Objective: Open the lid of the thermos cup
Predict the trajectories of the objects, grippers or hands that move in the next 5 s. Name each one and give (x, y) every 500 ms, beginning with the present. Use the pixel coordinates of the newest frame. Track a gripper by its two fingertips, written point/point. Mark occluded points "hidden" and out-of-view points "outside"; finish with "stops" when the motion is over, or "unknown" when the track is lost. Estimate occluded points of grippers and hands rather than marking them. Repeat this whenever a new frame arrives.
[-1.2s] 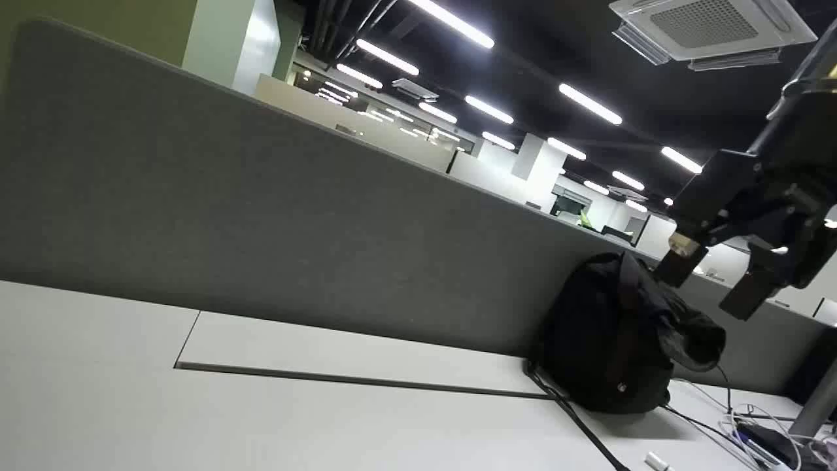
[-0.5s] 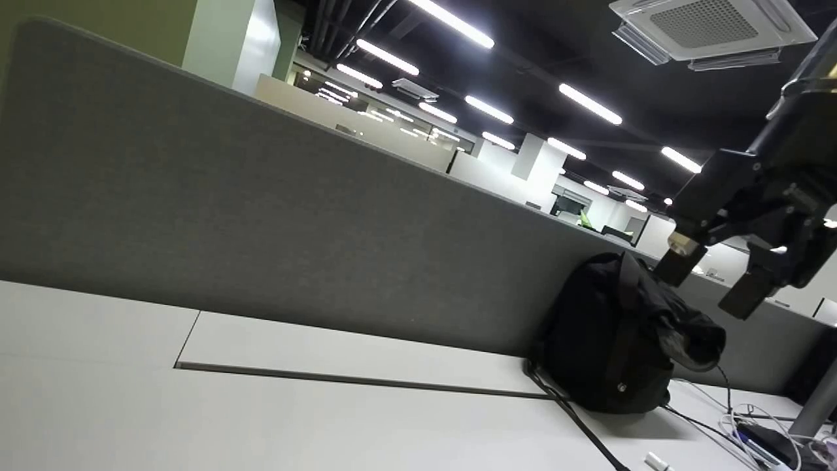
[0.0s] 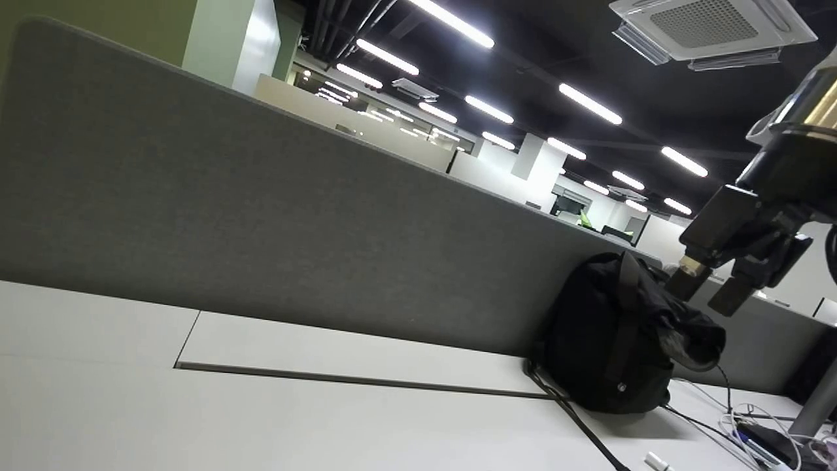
gripper: (713, 309)/(674, 296) (741, 337)/(708, 338) (812, 371)/(776, 374) (812, 372)/(776, 375) (782, 401)/(759, 407) (746, 437)/(741, 440) (725, 469)/(725, 469) (724, 469)/(724, 469) outside outside outside

